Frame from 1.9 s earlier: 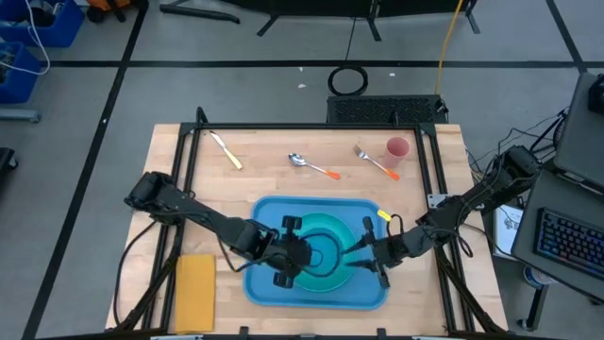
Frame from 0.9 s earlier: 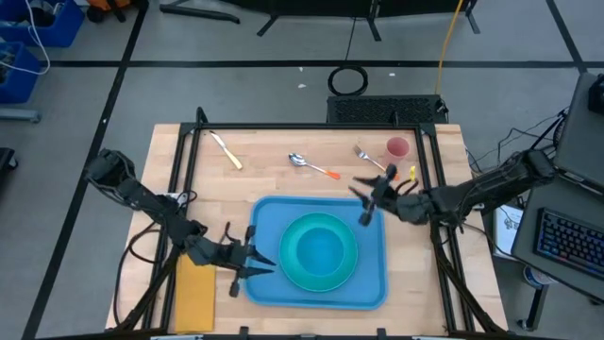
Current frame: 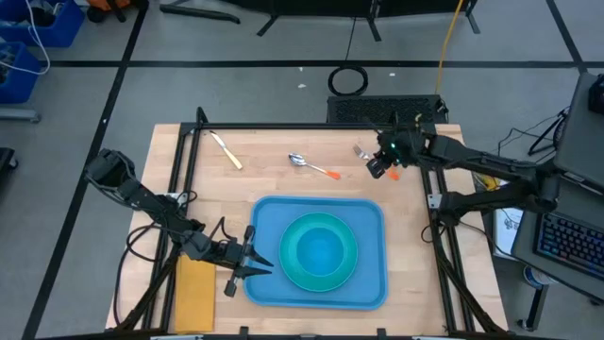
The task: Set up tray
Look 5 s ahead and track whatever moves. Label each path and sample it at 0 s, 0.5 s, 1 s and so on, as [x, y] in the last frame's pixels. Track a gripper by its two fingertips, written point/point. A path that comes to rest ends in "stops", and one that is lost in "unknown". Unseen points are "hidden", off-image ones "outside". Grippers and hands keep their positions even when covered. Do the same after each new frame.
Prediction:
pink cup: hidden hidden hidden hidden hidden hidden hidden [380, 169] [368, 192] [366, 208] [367, 216]
robot's right gripper: [374, 154]/[380, 149] [383, 153]/[389, 148] [387, 153]/[393, 149] [386, 156]/[392, 152] [385, 156]/[390, 153] [388, 155]/[388, 155] [387, 153]/[387, 153] [381, 168]/[381, 168] [370, 192]/[370, 192] [368, 214]/[368, 214] [367, 224]/[367, 224]

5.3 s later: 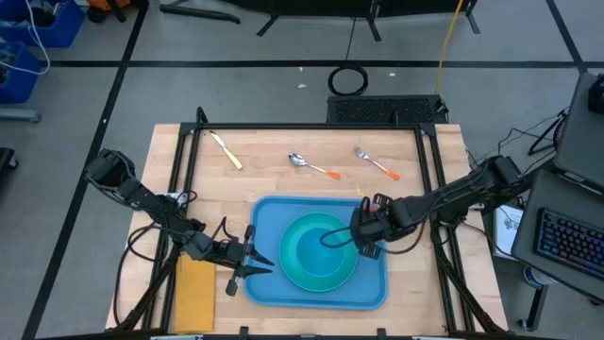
robot's left gripper: [275, 266]/[273, 271] [275, 266]/[273, 271] [274, 266]/[273, 271] [274, 266]/[273, 272] [274, 266]/[273, 271] [274, 266]/[273, 271] [274, 266]/[273, 271] [274, 266]/[273, 271] [271, 266]/[270, 271] [259, 279]/[258, 284] [253, 274]/[253, 278]
robot's right gripper: [367, 226]/[367, 226] [366, 227]/[366, 227] [363, 233]/[364, 230] [362, 232]/[364, 227] [363, 232]/[365, 226] [363, 235]/[366, 227] [364, 231]/[367, 223] [355, 224]/[358, 216] [333, 245]/[333, 235] [331, 272]/[327, 263] [319, 266]/[315, 257]

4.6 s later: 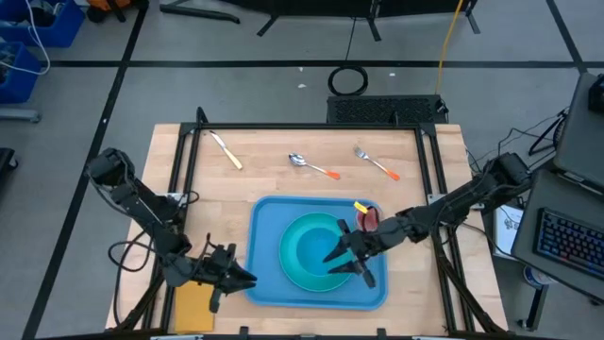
robot's left gripper: [257, 280]/[256, 285] [250, 269]/[250, 273] [233, 262]/[235, 264] [222, 269]/[226, 271] [221, 267]/[226, 268] [217, 268]/[222, 269] [204, 260]/[216, 263] [202, 262]/[213, 265] [204, 262]/[215, 264] [209, 262]/[211, 262] [215, 257]/[215, 257]
robot's right gripper: [326, 272]/[323, 263] [319, 265]/[315, 256] [320, 248]/[317, 238] [322, 218]/[321, 207] [321, 206]/[322, 195] stops

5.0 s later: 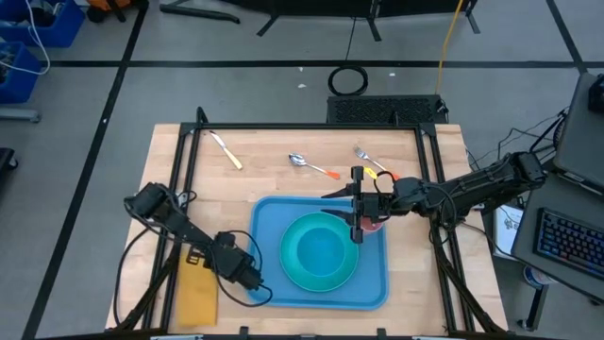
yellow folded napkin: [197, 287] [213, 278] [226, 267] [238, 257] [246, 248] [253, 240] [257, 237] stops
robot's left gripper: [215, 257]/[215, 257] [227, 247]/[227, 247] [234, 238]/[234, 238] [247, 228]/[247, 228] [263, 222]/[264, 222] [268, 213]/[269, 213] [273, 212]/[275, 213] [278, 213]/[284, 215] [263, 239]/[263, 239] [264, 259]/[264, 260] [257, 265]/[257, 265]

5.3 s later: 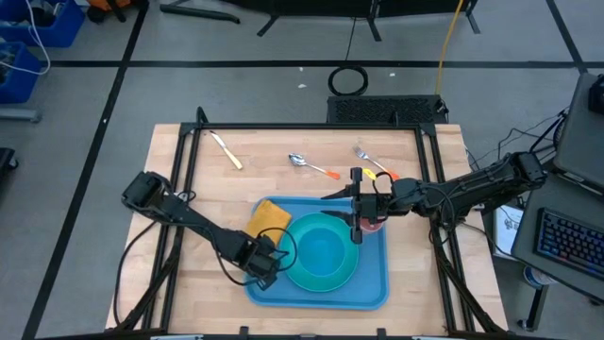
yellow folded napkin: [262, 237] [267, 240] [269, 242] [270, 243] [270, 243] [271, 244] [278, 249] [281, 251] stops
blue tray: [317, 253] [320, 254] [321, 254] [321, 254] [321, 254] [321, 254] [328, 256] stops
teal bowl: [321, 251] [324, 252] [325, 252] [325, 252] [325, 252] [325, 252] [331, 254] stops
robot's left gripper: [259, 267]/[259, 267] [270, 271]/[270, 271] [280, 271]/[281, 271] [272, 266]/[272, 266] [263, 265]/[263, 265] [263, 268]/[263, 268] [275, 275]/[275, 275] [286, 276]/[286, 276] [287, 277]/[287, 277] [276, 274]/[276, 274] [282, 280]/[282, 281]

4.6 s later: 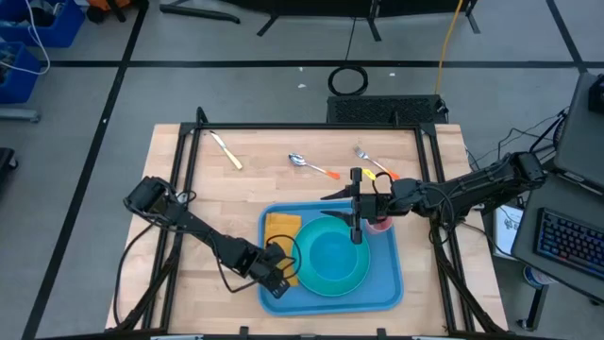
robot's left gripper: [277, 275]/[277, 275] [280, 282]/[280, 282] [280, 287]/[280, 288] [284, 287]/[284, 287] [283, 278]/[283, 280] [277, 248]/[277, 250] [263, 213]/[265, 214] [245, 193]/[247, 194] [227, 180]/[229, 182] stops
robot's right gripper: [320, 210]/[320, 200] [320, 210]/[320, 200] [320, 210]/[320, 200] [320, 210]/[320, 200] [320, 208]/[321, 197] [319, 197]/[321, 187] [328, 159]/[331, 151] [345, 130]/[349, 123] [356, 123]/[361, 118] [348, 145]/[349, 142] [357, 195]/[357, 195]

